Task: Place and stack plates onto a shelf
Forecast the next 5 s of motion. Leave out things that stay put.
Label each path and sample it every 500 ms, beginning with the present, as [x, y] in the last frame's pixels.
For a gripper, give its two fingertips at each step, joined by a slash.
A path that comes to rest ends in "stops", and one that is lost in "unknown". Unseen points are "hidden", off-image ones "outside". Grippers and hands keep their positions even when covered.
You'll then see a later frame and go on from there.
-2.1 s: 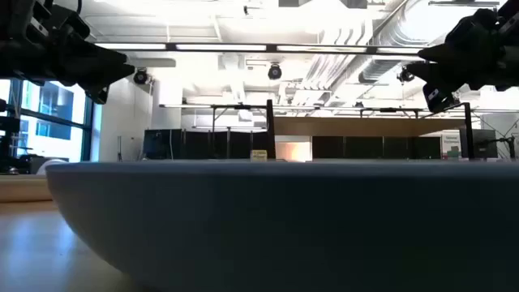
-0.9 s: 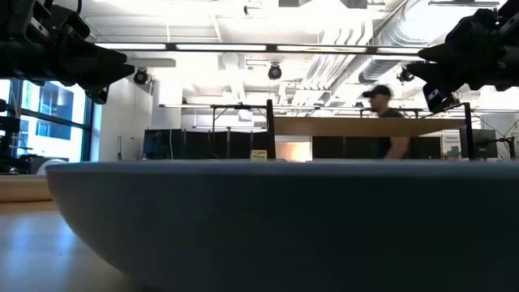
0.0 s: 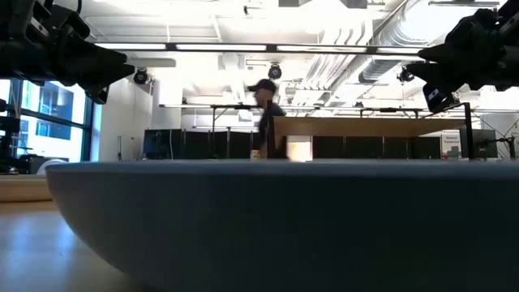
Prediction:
robot's left gripper: [133, 69]/[126, 61] [133, 69]/[126, 61] [134, 45]/[126, 34] [133, 32]/[126, 18] [136, 33]/[132, 19] outside outside outside outside stops
robot's right gripper: [419, 57]/[410, 68] [419, 57]/[410, 68] [419, 57]/[410, 68] [416, 57]/[408, 70] [403, 61]/[399, 74] outside outside/[414, 8] [433, 56]/[430, 65] [435, 108]/[428, 113] [435, 135]/[425, 139] [428, 162]/[415, 162]

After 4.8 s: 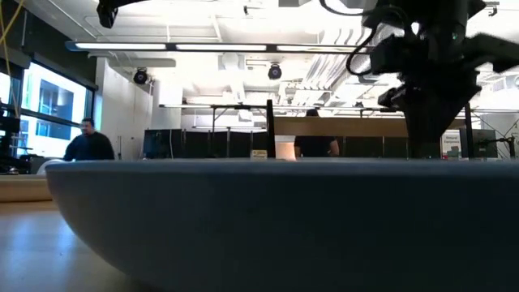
beige plate: hidden hidden hidden hidden [480, 173] [479, 166] [467, 166] [452, 167] [438, 168] hidden hidden
robot's right gripper: [429, 146]/[417, 149] [418, 170]/[404, 168] [405, 177]/[392, 174] [407, 178]/[393, 176] [413, 194]/[399, 192] [408, 193]/[406, 193] [415, 188]/[415, 188] [410, 175]/[410, 175] [394, 158]/[393, 158] [389, 139]/[389, 139] [387, 144]/[387, 144]

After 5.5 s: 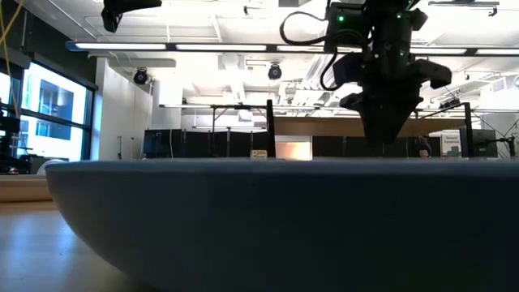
beige plate: hidden hidden hidden hidden [427, 156] [410, 138] [381, 109] [353, 81] [342, 67] [344, 68] [355, 79]
robot's left gripper: [163, 3]/outside [163, 3]/outside [163, 3]/outside [163, 3]/outside [162, 3]/outside [162, 3]/outside [169, 12]/[169, 1] [172, 17]/[173, 8] [174, 10]/[176, 4] [172, 10]/[175, 6] [169, 12]/[173, 8]
robot's right gripper: [384, 147]/[373, 148] [389, 177]/[378, 177] [394, 192]/[384, 192] [397, 189]/[396, 189] [399, 159]/[399, 159] [397, 133]/[397, 133] [396, 106]/[396, 106] [381, 82]/[382, 82] [378, 72]/[378, 72] [373, 69]/[373, 69] [390, 65]/[390, 65]

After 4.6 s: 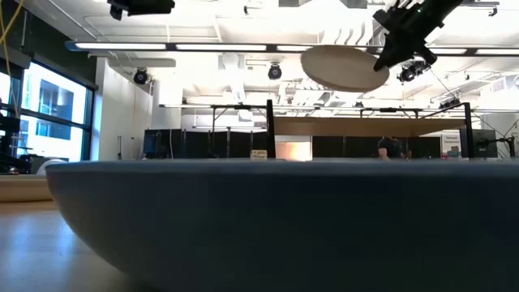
beige plate: [345, 69] [357, 81] [370, 93] [383, 105] [385, 110] [387, 110] [390, 110] stops
robot's left gripper: [172, 9]/[175, 5] [169, 12]/[173, 9] [169, 13]/[173, 9] [169, 13]/[173, 9] [169, 12]/[173, 9] [169, 13]/[173, 9] [169, 13]/[173, 9] [170, 26]/[174, 24] [167, 73]/[170, 69] [105, 89]/[104, 78] outside
robot's right gripper: [376, 71]/[376, 71] [393, 62]/[393, 62] [407, 73]/[407, 73] [421, 95]/[421, 95] [425, 105]/[425, 105] [427, 106]/[429, 106] [427, 106]/[434, 105] [399, 82]/[405, 83] [369, 64]/[373, 67] [363, 57]/[367, 61] [361, 53]/[366, 56]

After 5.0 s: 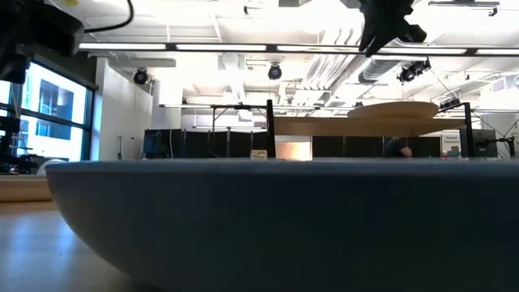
robot's right gripper: [361, 53]/[366, 56] [360, 41]/[365, 46] [362, 33]/[366, 38] [363, 29]/[367, 35] stops

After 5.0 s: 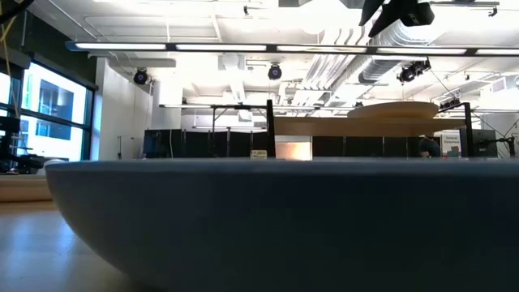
purple plate: hidden hidden hidden hidden [96, 11] [114, 31] [144, 64] [175, 97] [188, 97] [198, 89] [199, 91]
robot's left gripper: outside outside outside [84, 45]/[84, 45] [102, 57]/[102, 57] [112, 76]/[112, 76] [135, 100]/[135, 100] [145, 110]/[145, 110] [151, 108]/[151, 108] [158, 104]/[158, 104] [158, 104]/[158, 103]
robot's right gripper: [361, 27]/[369, 36] [361, 27]/[370, 37] [360, 26]/[370, 37] [328, 33]/[338, 44] [288, 12]/[296, 25] [271, 3]/[279, 17] [260, 28]/[269, 41] [254, 58]/[264, 69] [249, 67]/[259, 78] [250, 78]/[258, 87] [256, 83]/[257, 84]

